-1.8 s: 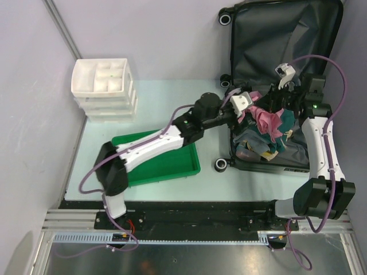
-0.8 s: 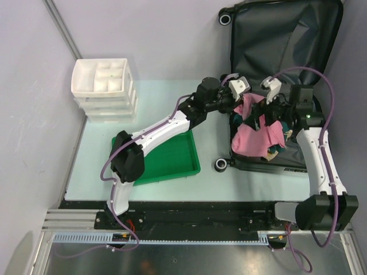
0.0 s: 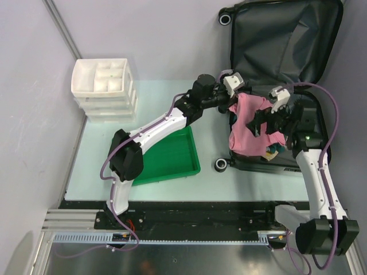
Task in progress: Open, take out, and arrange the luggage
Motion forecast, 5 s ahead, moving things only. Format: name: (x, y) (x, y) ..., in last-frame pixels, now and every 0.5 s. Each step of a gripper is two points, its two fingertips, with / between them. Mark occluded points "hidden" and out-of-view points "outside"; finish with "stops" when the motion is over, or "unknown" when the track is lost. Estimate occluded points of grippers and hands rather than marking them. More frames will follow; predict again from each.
pink shirt: (254, 126) (254, 125) (247, 113) (208, 129) (171, 156) (157, 160) (154, 159) stops
robot's left gripper: (241, 98)/(241, 98) (240, 99)/(240, 99) (230, 98)/(230, 98) (189, 107)/(189, 107) (139, 152)/(139, 152) (127, 145)/(127, 145) (128, 139)/(136, 148) (140, 100)/(152, 118) (174, 102)/(182, 121) (174, 95)/(185, 112) (204, 84)/(208, 106)
robot's right gripper: (247, 124)/(264, 117) (233, 133)/(252, 128) (259, 122)/(259, 122) (239, 105)/(239, 105) (185, 140)/(185, 140) (170, 144)/(170, 144) (170, 136)/(178, 128) (221, 97)/(234, 86) (233, 125)/(245, 114) (242, 121)/(246, 117) (261, 107)/(261, 107)

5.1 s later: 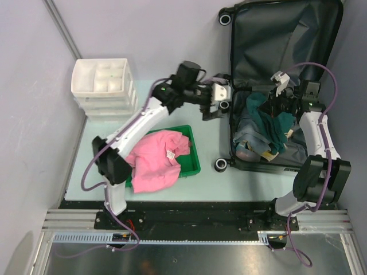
dark teal shorts: (271, 121) (267, 124) (265, 124) (261, 123) (256, 115) (249, 103) (208, 99) (172, 123) (163, 143) (163, 150) (164, 152)
grey-blue cloth: (253, 133) (253, 133) (253, 133) (253, 133) (253, 133) (253, 133) (253, 133) (255, 126) (255, 124) (255, 126) (255, 130)
robot's left gripper: (225, 93)/(224, 116) (249, 98)/(243, 119) (248, 113)/(248, 113) (244, 109)/(244, 109) (242, 105)/(242, 105) (237, 92)/(237, 92) (190, 75)/(190, 75) (143, 109)/(143, 109) (136, 151)/(136, 151) (129, 152)/(132, 172) (133, 111)/(142, 131)
robot's right gripper: (257, 107)/(257, 107) (247, 114)/(247, 114) (250, 118)/(252, 113) (250, 136)/(261, 123) (261, 126)/(271, 117) (263, 108)/(264, 107) (222, 89)/(223, 87) (175, 122)/(175, 120) (167, 160)/(166, 158) (175, 176)/(168, 162) (199, 134)/(203, 114)

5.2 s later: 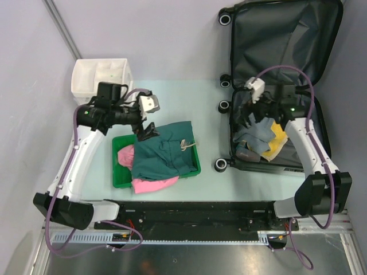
grey-blue cloth: (255, 132) (255, 132) (257, 130) (263, 126) (265, 126) (266, 128) (264, 131) (261, 133) (260, 131) (244, 110) (204, 100)
yellow towel: (272, 140) (272, 141) (272, 143) (273, 142) (266, 141) (263, 141) (263, 141) (263, 141) (263, 141) (263, 139) (263, 136)
robot's left gripper: (154, 112)/(160, 133) (169, 114)/(173, 135) (170, 112)/(175, 133) (174, 112)/(179, 131) (225, 103)/(225, 125) (249, 107)/(248, 126) (256, 121)/(256, 121) (251, 122)/(251, 122) (249, 122)/(249, 122) (244, 97)/(244, 97) (176, 62)/(176, 62)
robot's right gripper: (235, 121)/(247, 108) (244, 136)/(251, 120) (245, 138)/(247, 131) (254, 126)/(255, 125) (259, 120)/(260, 119) (257, 119)/(257, 118) (257, 124)/(258, 123) (250, 142)/(260, 131) (262, 139)/(270, 133) (267, 109)/(268, 109) (218, 81)/(219, 80)

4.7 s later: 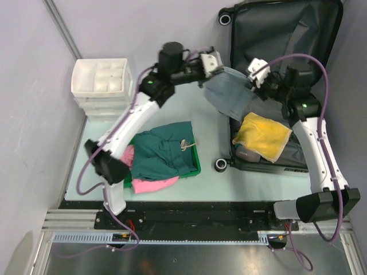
grey-blue cloth: (229, 93) (180, 106) (158, 115) (160, 141) (161, 147) stops
yellow towel: (263, 136) (263, 136) (263, 136) (263, 135) (263, 136) (263, 139) (264, 141) (267, 139) (267, 129) (247, 115) (208, 122)
teal tube: hidden hidden hidden hidden hidden hidden (249, 142) (252, 140) (255, 137) stops
robot's left gripper: (223, 69)/(223, 69) (152, 79)/(152, 79) (119, 83)/(137, 100) (115, 87)/(133, 101) (124, 96)/(140, 110) (141, 100)/(155, 115) (142, 101)/(156, 115) (142, 101)/(156, 115) (141, 98)/(156, 112) stops
robot's right gripper: (249, 83)/(250, 83) (190, 92)/(190, 92) (165, 97)/(166, 95) (176, 164)/(175, 163) (181, 169)/(178, 151) (239, 117)/(250, 108) (237, 138)/(247, 132) (243, 140)/(246, 138) (263, 123)/(263, 123) (252, 99)/(252, 99) (200, 105)/(200, 105)

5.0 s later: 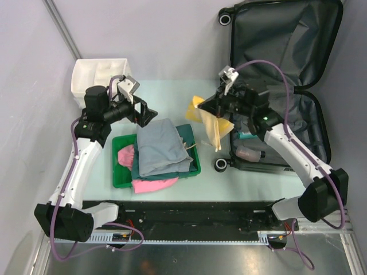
pink shirt: (154, 160) (154, 160) (154, 160) (154, 159) (158, 157) (158, 157) (143, 159) (118, 161) (110, 162) stops
dark teal shorts: (164, 152) (164, 152) (164, 152) (165, 150) (168, 148) (169, 147) (155, 149) (131, 153) (122, 154) stops
grey-blue cloth: (162, 148) (162, 148) (162, 148) (164, 146) (167, 144) (168, 143) (154, 145) (130, 148) (121, 149) stops
yellow towel: (210, 121) (172, 143) (150, 154) (152, 152) (159, 149) (160, 148) (146, 149) (121, 150) (112, 150) stops
green plastic tray: (155, 156) (155, 156) (155, 156) (155, 156) (158, 154) (159, 154) (145, 155) (120, 158) (110, 159) stops
robot's left gripper: (141, 100)/(156, 112) (126, 109)/(142, 116) (120, 109)/(137, 115) (124, 115)/(140, 122) (147, 112)/(160, 126) (194, 122)/(201, 137) (194, 133)/(197, 150) (159, 142)/(161, 159) (148, 78)/(163, 93) (106, 67)/(121, 69) (90, 73)/(102, 74)
robot's right gripper: (199, 105)/(199, 105) (137, 143)/(137, 142) (149, 155)/(154, 139) (161, 176)/(163, 159) (174, 155)/(177, 137) (253, 107)/(265, 105) (253, 118)/(264, 116) (252, 118)/(263, 116) (247, 118)/(258, 116) stops

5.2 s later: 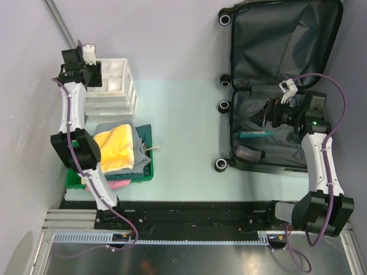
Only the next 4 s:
white drawer organizer: (105, 89) (109, 89) (131, 91) (166, 99) (182, 106) stops
teal tube: (255, 135) (255, 135) (255, 135) (255, 135) (255, 135) (256, 135) (257, 135) (259, 137) (274, 112)
robot's left gripper: (90, 81)/(101, 81) (98, 84)/(103, 84) (123, 84)/(123, 84) (162, 93)/(162, 93) (176, 101)/(180, 100) (168, 89)/(185, 91) (162, 83)/(179, 92) (162, 83)/(179, 93) (168, 80)/(182, 97)
robot's right gripper: (248, 118)/(260, 116) (249, 119)/(261, 116) (250, 118)/(262, 116) (253, 117)/(266, 115) (258, 125)/(273, 118) (252, 139)/(258, 128) (249, 141)/(252, 130) (248, 137)/(250, 133) (267, 105)/(272, 102)

